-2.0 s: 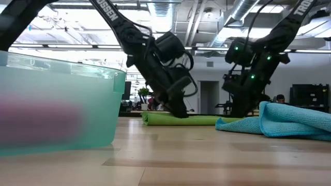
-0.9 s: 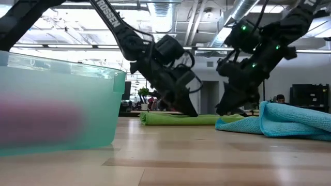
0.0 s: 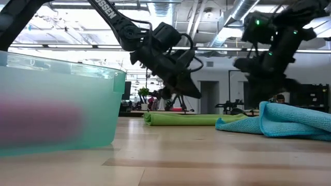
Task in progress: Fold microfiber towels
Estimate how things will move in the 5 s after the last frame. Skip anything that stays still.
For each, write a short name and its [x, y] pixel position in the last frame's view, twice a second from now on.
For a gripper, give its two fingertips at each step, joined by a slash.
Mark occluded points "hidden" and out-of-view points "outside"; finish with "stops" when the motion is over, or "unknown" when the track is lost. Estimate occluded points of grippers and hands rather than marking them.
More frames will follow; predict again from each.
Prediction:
green microfiber towel: [195, 119] [195, 119] [199, 119] [201, 119] [202, 119] [203, 119] [204, 119] [208, 117] [203, 110] [203, 110] [198, 110]
robot's left gripper: [201, 96]/[201, 96] [202, 98]/[202, 98] [199, 101]/[199, 101] [197, 118]/[197, 118] [196, 108]/[196, 108] [206, 98]/[206, 98] [206, 116]/[206, 116] [204, 121]/[204, 121] [190, 91]/[190, 91] [156, 100]/[156, 100] [151, 117]/[151, 117]
robot's right gripper: [246, 105]/[253, 108] [247, 115]/[261, 118] [254, 127]/[263, 127] [256, 127]/[258, 127] [256, 119]/[256, 119] [255, 116]/[255, 116] [254, 116]/[255, 116] [247, 109]/[247, 110] [226, 86]/[226, 86] [225, 86]/[226, 86] [217, 82]/[217, 82]

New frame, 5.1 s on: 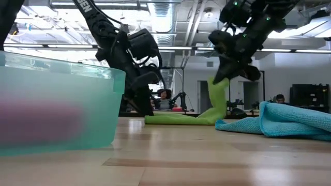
green microfiber towel: [197, 110] [190, 111] [183, 111] [180, 113] [178, 114] [177, 114] [176, 115] [176, 115] [176, 115] [175, 115] [169, 114]
robot's left gripper: [153, 120]/[153, 120] [158, 120]/[158, 120] [161, 119]/[161, 119] [162, 118]/[162, 118] [161, 104]/[161, 104] [158, 105]/[158, 105] [150, 92]/[150, 92] [153, 102]/[157, 99] [154, 109]/[164, 100] [157, 111]/[164, 105] [149, 101]/[150, 101]
robot's right gripper: [214, 83]/[214, 84] [191, 86]/[192, 87] [176, 96]/[177, 97] [168, 91]/[172, 96] [163, 75]/[169, 83] [183, 79]/[189, 84] [180, 94]/[186, 98] [195, 75]/[201, 79] [198, 79]/[203, 82] [200, 80]/[205, 83] [194, 81]/[199, 84]

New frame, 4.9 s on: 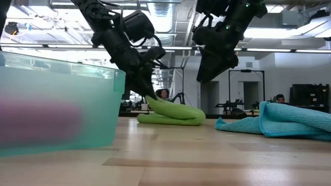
green microfiber towel: [171, 114] [162, 114] [159, 114] [155, 112] [154, 113] stops
robot's left gripper: [155, 100]/[156, 100] [142, 106]/[142, 106] [141, 106]/[141, 106] [137, 93]/[137, 93] [139, 105]/[144, 103] [142, 102]/[151, 97] [139, 103]/[147, 99] [141, 114]/[147, 111] [149, 102]/[149, 102] [148, 74]/[148, 74] [146, 76]/[146, 76]
robot's right gripper: [198, 80]/[203, 83] [180, 111]/[186, 112] [175, 117]/[181, 118] [173, 115]/[179, 116] [168, 95]/[174, 99] [168, 95]/[172, 98] [168, 95]/[172, 98] [170, 97]/[175, 100] [171, 98]/[176, 101] [167, 93]/[171, 96] [163, 101]/[169, 106]

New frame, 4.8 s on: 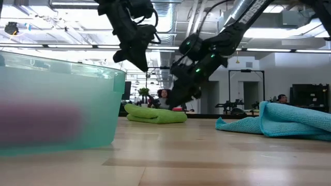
green microfiber towel: [154, 114] [154, 114] [167, 116] [180, 117] [192, 119] [191, 119] [189, 119] [185, 118] [179, 112] [152, 86] [106, 40]
robot's left gripper: [147, 71]/[147, 71] [149, 91]/[150, 91] [144, 118]/[144, 118] [159, 127]/[160, 127] [178, 114]/[178, 114] [175, 116]/[175, 115] [173, 116]/[173, 116] [174, 110]/[175, 110] [160, 80]/[161, 80] [137, 17]/[137, 17] outside
robot's right gripper: [166, 104]/[171, 107] [169, 93]/[175, 98] [190, 80]/[194, 88] [211, 53]/[213, 64] [209, 100]/[214, 105] [202, 117]/[208, 120] [193, 111]/[198, 115] [195, 130]/[199, 130] [193, 124]/[193, 124] [156, 63]/[157, 64] [134, 18]/[134, 19]

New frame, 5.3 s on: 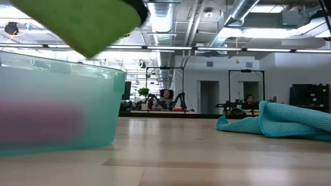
green microfiber towel: [78, 13] [47, 28] [59, 29] [54, 31] [49, 52] [36, 36] [38, 45] [39, 53] [40, 62] [41, 70] [48, 79]
pink folded towel: [39, 122] [39, 122] [39, 122] [39, 122] [39, 122] [39, 122] [39, 122] [39, 122] [40, 124] [41, 125] [43, 128]
robot's left gripper: outside outside outside [97, 1]/[97, 1] [96, 2]/[96, 2] [98, 5]/[98, 4] [98, 5]/[98, 4] [98, 5]/[98, 4] [95, 8]/[95, 7] stops
robot's right gripper: outside outside outside outside [47, 6]/[46, 7] [23, 19]/[23, 20] [10, 47]/[8, 57] outside [80, 18]/[76, 28] [84, 62]/[84, 64] [63, 56]/[62, 58]

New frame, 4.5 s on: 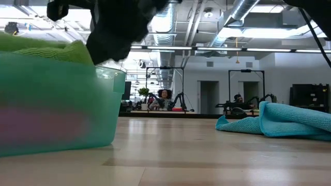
green microfiber towel: [41, 70] [48, 79] [54, 88] [58, 93] stops
blue microfiber towel: [284, 123] [284, 123] [284, 123] [284, 123] [284, 123] [284, 123] [272, 119] [257, 113] [208, 98] [183, 93] [184, 97]
translucent teal plastic bin: [58, 103] [62, 104] [67, 105] [69, 105] stops
pink folded towel: [41, 125] [43, 128] [46, 130] stops
robot's left gripper: [95, 8]/[95, 7] [95, 8]/[95, 7] [97, 10]/[97, 10] [126, 21]/[129, 13] [194, 85]/[199, 75] [230, 112]/[235, 109] [217, 124]/[221, 125] [204, 101]/[204, 101] [186, 12]/[186, 12] [181, 19]/[181, 19] [176, 26]/[176, 26]
robot's right gripper: [84, 62]/[84, 64] [63, 56]/[62, 58] [77, 32]/[77, 34] [221, 12]/[221, 13] [293, 14]/[293, 18] [303, 30]/[303, 35] [303, 29]/[303, 34] [292, 27]/[293, 31] [240, 30]/[246, 34] [202, 17]/[209, 23] [198, 43]/[206, 47]

